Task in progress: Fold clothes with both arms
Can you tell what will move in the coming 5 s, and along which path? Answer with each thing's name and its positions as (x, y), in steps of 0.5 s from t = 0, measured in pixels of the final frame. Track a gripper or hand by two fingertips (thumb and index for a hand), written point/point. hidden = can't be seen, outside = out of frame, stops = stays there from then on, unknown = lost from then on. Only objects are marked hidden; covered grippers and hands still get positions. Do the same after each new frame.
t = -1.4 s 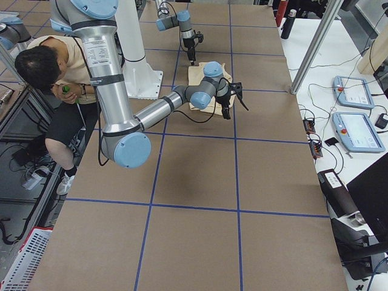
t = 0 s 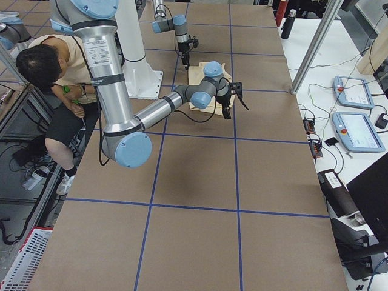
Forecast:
pale yellow shirt: (210, 89) (210, 89) (210, 89) (210, 89) (210, 89) (211, 86) (215, 81) (226, 74) (230, 73) (233, 72) (235, 72)
robot's left gripper: (188, 68)/(187, 70) (188, 68)/(187, 70) (189, 68)/(188, 70) (189, 68)/(188, 70) (189, 69)/(189, 70) (194, 66)/(194, 66) (212, 59)/(212, 59) (247, 58)/(247, 58) (261, 54)/(260, 57) (256, 47)/(252, 55) (253, 46)/(249, 54)
robot's right gripper: (229, 105)/(229, 118) (229, 105)/(229, 118) (229, 105)/(229, 118) (229, 105)/(229, 118) (229, 105)/(229, 118) (229, 105)/(229, 118) (229, 105)/(229, 118) (228, 104)/(228, 117) (228, 103)/(229, 116) (231, 87)/(228, 99) (229, 76)/(223, 85)

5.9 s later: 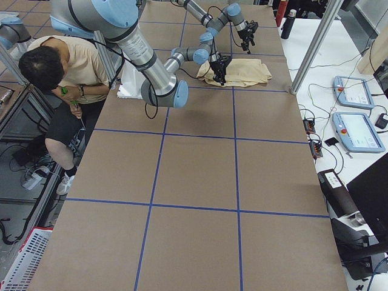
pale yellow shirt: (235, 72) (235, 72) (235, 72) (235, 72) (226, 80) (218, 84) stops
robot's right gripper: (225, 83)/(223, 86) (223, 84)/(221, 86) (222, 85)/(220, 87) (220, 86)/(220, 86) (210, 93)/(210, 93) (199, 95)/(199, 95) (199, 98)/(199, 98) (204, 89)/(202, 93) (205, 83)/(201, 91) (196, 82)/(194, 89) (193, 86)/(191, 93)

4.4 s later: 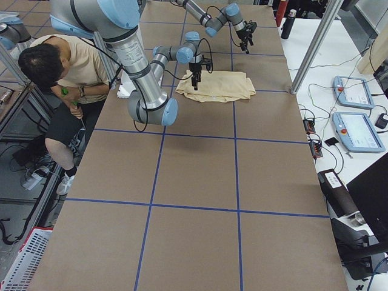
green-handled stick: (78, 112) (78, 110) (77, 110) (77, 111) (77, 115) (77, 119) (76, 122) stops
hand on the left: (81, 111)/(81, 117) (80, 110)/(80, 116) (79, 109)/(80, 116) (79, 110)/(80, 116) (78, 114)/(80, 120) (78, 117)/(79, 124) stops
robot's right gripper: (199, 83)/(196, 90) (193, 85)/(191, 91) (192, 87)/(191, 93) (191, 89)/(191, 94) (191, 89)/(191, 94) (192, 95)/(192, 96) (186, 103)/(186, 105) (186, 96)/(187, 101) (202, 87)/(203, 94) (205, 89)/(206, 94) (203, 91)/(204, 95)

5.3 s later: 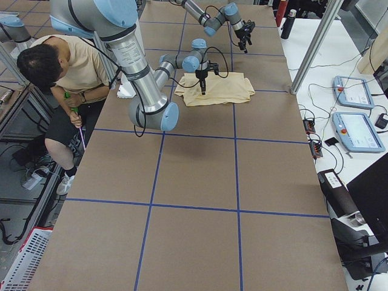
green-handled stick: (78, 122) (78, 123) (78, 123) (77, 123) (77, 123) (76, 121) (76, 117) stops
robot's left gripper: (250, 46)/(246, 53) (250, 46)/(246, 54) (250, 47)/(246, 54) (247, 48)/(243, 54) (229, 49)/(225, 54) (202, 60)/(200, 65) (189, 69)/(188, 73) (188, 72)/(186, 76) stops
robot's right gripper: (203, 93)/(203, 95) (201, 97)/(201, 97) (198, 101)/(198, 103) (205, 92)/(206, 101) (202, 92)/(203, 103) (198, 99)/(199, 111) stops

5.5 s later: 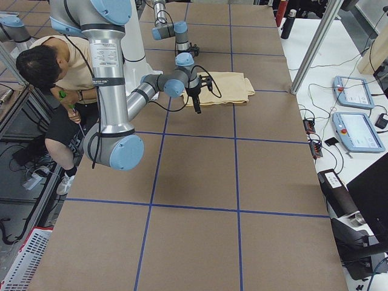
robot's left gripper: (188, 76)/(187, 78) (187, 77)/(187, 77) (187, 77)/(187, 77) (187, 77)/(187, 77) (187, 77)/(187, 77) (187, 77)/(187, 77) (187, 77)/(187, 77) (187, 76)/(187, 77) (187, 77)/(187, 77) (186, 76)/(186, 76) (178, 66)/(178, 66)
robot's right gripper: (198, 102)/(199, 113) (198, 101)/(200, 112) (197, 93)/(196, 103) (192, 85)/(186, 94) (191, 89)/(186, 97) (190, 91)/(184, 99) (189, 91)/(183, 98) (188, 93)/(185, 98) (188, 94)/(187, 95) (189, 91)/(188, 91) (175, 82)/(174, 82)

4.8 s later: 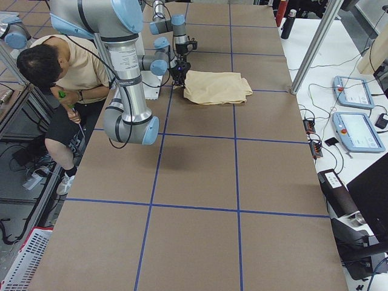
pale yellow shirt: (214, 87) (207, 88) (204, 88) (208, 88) (211, 88) (214, 87) stops
robot's left gripper: (184, 72)/(184, 72) (174, 61)/(174, 62) (185, 65)/(185, 65) (201, 62)/(201, 62) (213, 65)/(213, 65) (222, 67)/(222, 67) (229, 64)/(228, 66) (236, 51)/(232, 58) stops
robot's right gripper: (182, 86)/(182, 87) (172, 79)/(171, 79) (189, 83)/(189, 83) (203, 82)/(203, 83) (213, 83)/(213, 83) (221, 85)/(221, 85) (226, 79)/(223, 85) (219, 74)/(214, 83) (211, 79)/(208, 86) (216, 84)/(215, 88) (230, 89)/(229, 92)

